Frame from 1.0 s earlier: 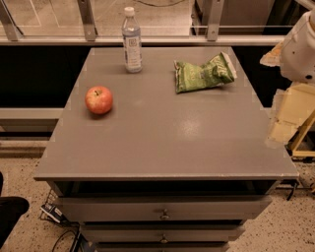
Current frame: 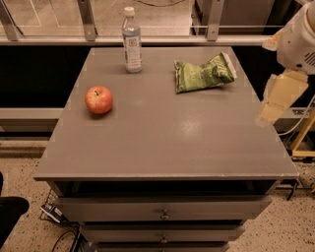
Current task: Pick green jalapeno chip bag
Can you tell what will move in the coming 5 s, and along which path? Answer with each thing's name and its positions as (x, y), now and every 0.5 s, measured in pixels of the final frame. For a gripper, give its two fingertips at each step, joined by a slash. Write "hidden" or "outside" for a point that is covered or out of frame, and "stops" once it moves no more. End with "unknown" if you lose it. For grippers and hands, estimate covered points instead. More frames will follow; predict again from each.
green jalapeno chip bag: (205, 74) (205, 74) (205, 74) (205, 74) (205, 74) (203, 74) (197, 72) (194, 70) (194, 67) stops
robot gripper: (261, 122)/(264, 45) (239, 93)/(256, 27) (220, 73)/(245, 20) (217, 75)/(242, 23) (213, 79)/(236, 35) (209, 82)/(228, 47) (204, 82)/(217, 58) (203, 80)/(214, 61) (205, 76)/(212, 65) stops

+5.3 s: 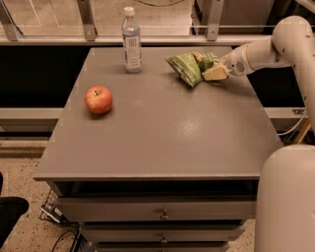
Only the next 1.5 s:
robot gripper: (204, 76)/(211, 65) (203, 76)/(210, 65) (205, 71)/(212, 60) (207, 66)/(214, 55)

